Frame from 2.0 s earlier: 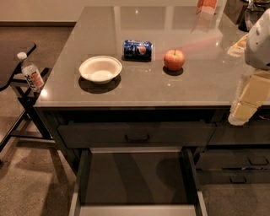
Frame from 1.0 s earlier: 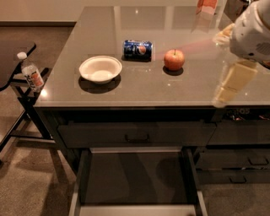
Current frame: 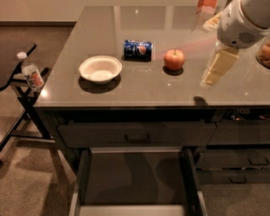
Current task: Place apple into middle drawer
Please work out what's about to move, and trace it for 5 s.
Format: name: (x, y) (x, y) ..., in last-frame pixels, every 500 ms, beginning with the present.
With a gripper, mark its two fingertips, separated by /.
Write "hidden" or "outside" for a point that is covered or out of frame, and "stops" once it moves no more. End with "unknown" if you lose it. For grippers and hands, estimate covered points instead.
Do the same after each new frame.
robot gripper: (205, 85)/(205, 27) (203, 83)/(204, 33) (200, 82)/(202, 40) (190, 79)/(194, 38) (181, 76)/(187, 36) (174, 80)/(185, 42) (172, 81)/(185, 43) (171, 75)/(178, 51) (170, 73)/(175, 54) (169, 73)/(174, 54) (171, 72)/(175, 51)

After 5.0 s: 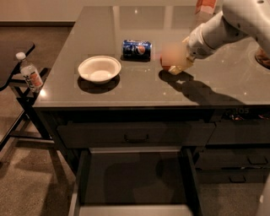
red apple: (171, 60) (180, 58) (195, 68) (213, 85) (215, 114) (210, 117) (196, 131) (187, 148) (180, 156) (174, 160) (169, 161)
robot gripper: (171, 72)/(175, 51) (182, 71)/(184, 45) (196, 84)/(199, 54) (212, 104)/(217, 69) (213, 133)/(219, 97) (209, 136)/(215, 101) (195, 149)/(201, 115) (184, 165)/(192, 134) (176, 172)/(186, 144) (170, 175)/(180, 148) (165, 175)/(175, 150)

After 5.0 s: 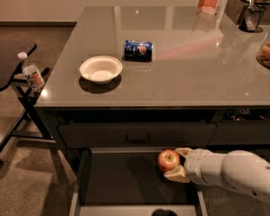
red apple: (169, 161) (166, 160) (164, 161) (160, 164) (157, 170) (155, 172) (152, 172) (151, 172) (151, 173) stops
robot gripper: (165, 175)/(175, 150) (162, 172)/(174, 150) (160, 172)/(170, 152) (157, 175)/(166, 155) (155, 181)/(162, 160) (154, 183)/(160, 162) (151, 183)/(156, 162) (150, 183)/(155, 162) (150, 184)/(155, 164) stops

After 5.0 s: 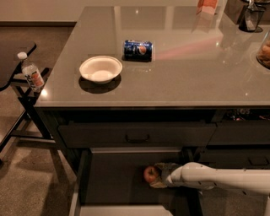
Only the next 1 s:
robot gripper: (151, 185)/(156, 165) (151, 186)/(157, 161) (151, 195)/(162, 155)

